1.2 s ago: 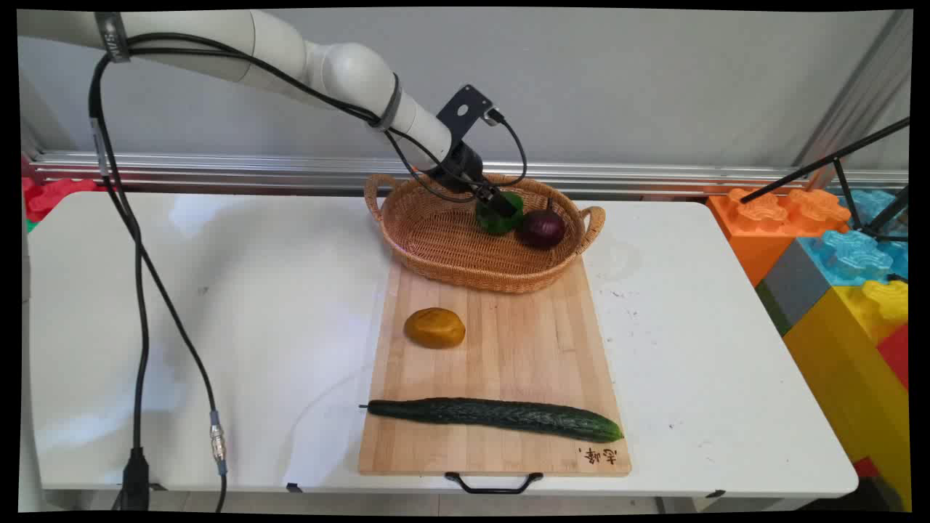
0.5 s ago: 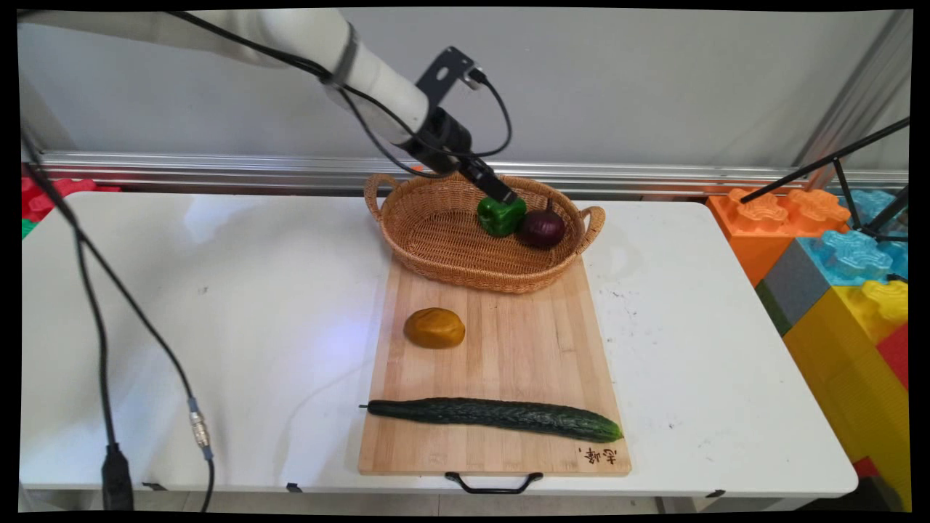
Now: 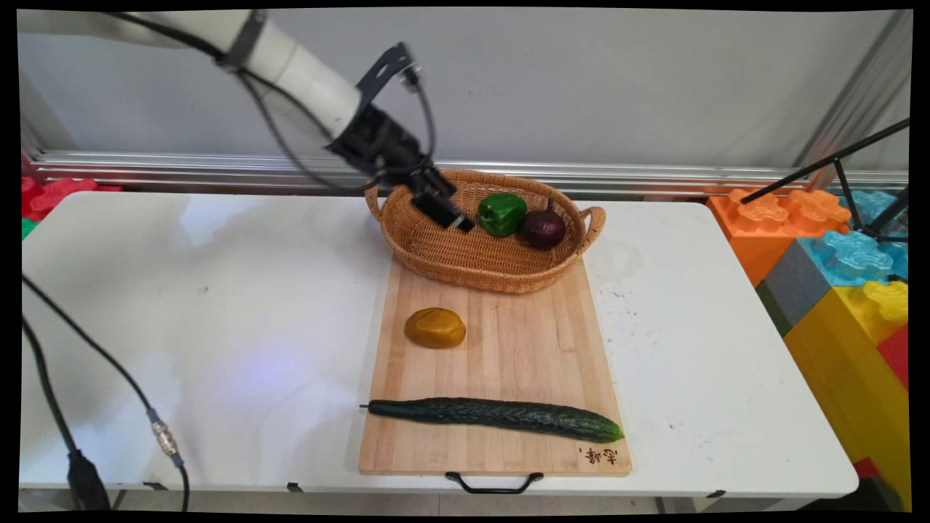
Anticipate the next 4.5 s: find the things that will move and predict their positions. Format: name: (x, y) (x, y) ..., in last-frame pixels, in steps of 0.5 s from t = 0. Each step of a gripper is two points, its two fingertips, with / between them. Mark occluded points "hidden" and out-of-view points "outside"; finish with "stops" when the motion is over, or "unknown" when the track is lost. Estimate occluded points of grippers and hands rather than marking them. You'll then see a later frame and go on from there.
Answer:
yellow-brown potato: (434, 328) (434, 328) (434, 328) (435, 328) (436, 325) (439, 304) (446, 246) (435, 190) (423, 179) (421, 179)
robot gripper: (469, 227)/(452, 190) (426, 282)/(427, 237) (420, 326)/(427, 277) (431, 343)/(435, 299) (443, 345)/(443, 309) (447, 323)/(442, 289) (455, 263)/(443, 232) (448, 206)/(433, 177) (436, 191)/(424, 169) (434, 190)/(424, 171)

